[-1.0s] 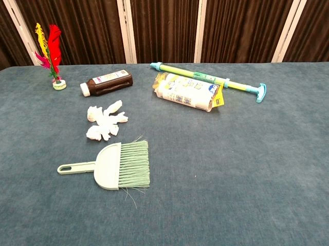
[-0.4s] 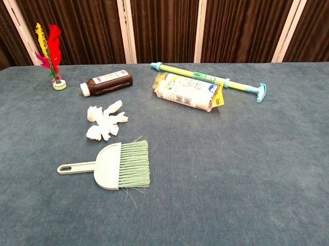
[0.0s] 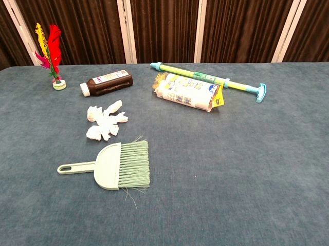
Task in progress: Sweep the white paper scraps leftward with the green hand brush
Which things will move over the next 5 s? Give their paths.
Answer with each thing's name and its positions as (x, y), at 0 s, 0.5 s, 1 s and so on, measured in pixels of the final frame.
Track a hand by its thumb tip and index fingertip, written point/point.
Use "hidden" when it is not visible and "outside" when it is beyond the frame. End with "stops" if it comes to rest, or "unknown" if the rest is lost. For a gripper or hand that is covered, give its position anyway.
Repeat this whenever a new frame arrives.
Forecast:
green hand brush: (113, 166) (113, 166) (113, 166) (113, 166) (111, 160) (112, 130) (126, 105) (117, 109) (22, 91) (94, 90) (79, 107)
large crumpled white paper scrap: (99, 129) (99, 129) (99, 129) (99, 129) (99, 129) hidden (99, 129) (99, 129) (37, 127) (20, 134) (20, 134)
small white paper ball: (113, 129) (113, 129) (113, 129) (113, 129) (113, 129) hidden (113, 129) (113, 129) (63, 135) (71, 135) (69, 134)
long twisted white paper scrap: (114, 112) (114, 112) (114, 112) (114, 112) (114, 112) (114, 112) (114, 112) hidden (76, 109) (86, 107) (80, 107)
crumpled white paper scrap: (96, 114) (96, 114) (96, 114) (96, 114) (96, 114) (96, 114) (96, 114) (96, 114) (56, 99) hidden hidden
robot hand: outside (30, 165)/(39, 142) (69, 174)/(75, 156) (81, 177)/(85, 161) (79, 166)/(82, 153) (79, 126)/(83, 114) (97, 97)/(99, 88) (92, 100)/(94, 93) outside (63, 80)/(67, 72) (68, 99)/(69, 91)

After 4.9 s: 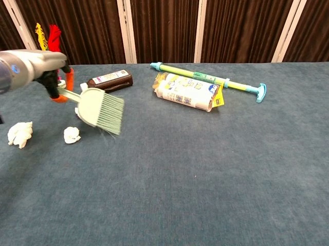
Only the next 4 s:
green hand brush: (93, 108) (23, 106) (30, 77) (57, 111) (35, 109) (15, 93) (48, 124) (70, 172) (71, 178)
large crumpled white paper scrap: (20, 134) (20, 134) (20, 134) (20, 134) (16, 132) (11, 130) stops
small white paper ball: (71, 135) (61, 129) (69, 130) hidden hidden (39, 124) (44, 125) stops
long twisted white paper scrap: (85, 109) (59, 97) (51, 103) (51, 103) (51, 103) (51, 103) hidden (51, 103) (51, 103)
crumpled white paper scrap: hidden (68, 99) (10, 115) stops
robot hand: (68, 99)/(69, 91) outside (0, 70)/(1, 63) (27, 101)/(30, 93) outside outside (10, 116)/(15, 100) (16, 134)/(23, 113) (0, 95)/(2, 75)

